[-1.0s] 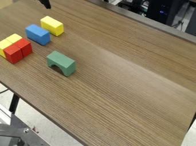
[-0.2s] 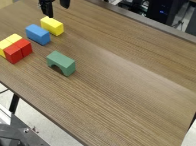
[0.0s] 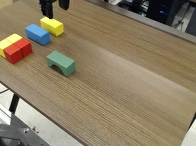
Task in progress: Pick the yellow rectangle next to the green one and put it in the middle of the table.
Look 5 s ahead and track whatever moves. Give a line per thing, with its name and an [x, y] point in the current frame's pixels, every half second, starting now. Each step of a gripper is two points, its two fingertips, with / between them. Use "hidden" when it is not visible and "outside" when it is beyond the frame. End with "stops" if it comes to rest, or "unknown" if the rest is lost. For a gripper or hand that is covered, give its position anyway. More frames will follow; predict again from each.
yellow rectangular block: [52, 26] [52, 26] [52, 26] [52, 25] [58, 23] [70, 19] [82, 29] [94, 42] [104, 51] [111, 53] [112, 56]
black robot gripper: [50, 19]/[65, 9] [49, 23]/[64, 14] [47, 27]/[61, 19] [48, 30]/[59, 23] [53, 28]/[65, 22] [63, 23]/[78, 20] [74, 32]/[90, 31] [86, 44]/[102, 46] [96, 52]/[112, 56] [103, 53]/[118, 58] [104, 56]/[118, 62]

